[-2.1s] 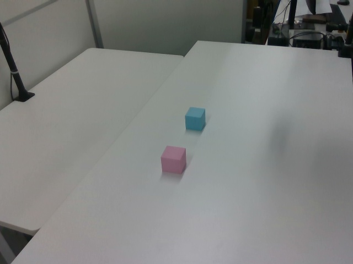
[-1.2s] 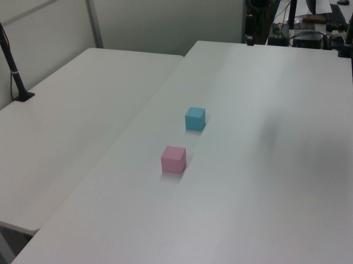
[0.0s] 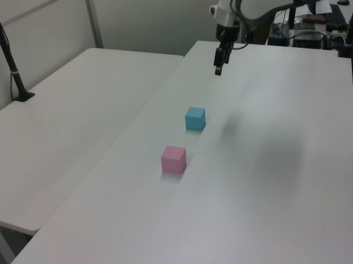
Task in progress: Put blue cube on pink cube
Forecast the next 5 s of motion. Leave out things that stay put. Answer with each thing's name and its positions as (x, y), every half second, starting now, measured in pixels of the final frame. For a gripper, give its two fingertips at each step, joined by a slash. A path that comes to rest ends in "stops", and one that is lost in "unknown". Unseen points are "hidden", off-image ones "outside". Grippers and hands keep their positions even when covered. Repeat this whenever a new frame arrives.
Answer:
blue cube: (195, 119) (195, 119) (195, 119) (194, 119) (194, 119) (194, 119) (194, 119) (194, 119) (194, 119) (193, 118) (194, 101)
gripper: (225, 64)/(218, 75) (212, 86)/(207, 98) (208, 97)/(202, 110) (203, 102)/(198, 115) (201, 102)/(196, 115) (200, 102)/(195, 115) (199, 104)/(194, 117) (198, 106)/(193, 118) (199, 109)/(193, 121) (199, 115)/(195, 123) (195, 99)/(190, 107)

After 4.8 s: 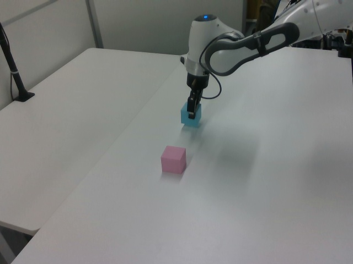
blue cube: (191, 114) (201, 72) (209, 60) (206, 61) (205, 62) (204, 63) (202, 67) (198, 77) (193, 99) (186, 119) (178, 136)
gripper: (196, 110)/(192, 118) (207, 68)/(203, 75) (215, 57)/(210, 64) (210, 58)/(206, 66) (211, 58)/(206, 65) (210, 59)/(205, 67) (208, 64)/(203, 72) (203, 73)/(199, 81) (200, 90)/(197, 98) (191, 114)/(186, 124) (184, 129)/(179, 140)

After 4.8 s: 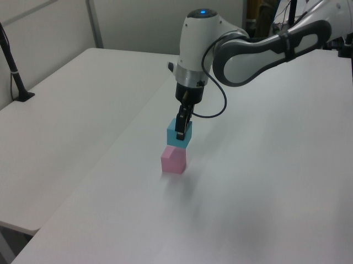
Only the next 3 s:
blue cube: (179, 134) (177, 141) (174, 147) stops
gripper: (185, 127)/(180, 137) (181, 139)/(176, 150) (181, 139)/(174, 153) (181, 118)/(172, 133) (211, 52)/(198, 63) (256, 0)/(243, 9) (265, 10)/(253, 19)

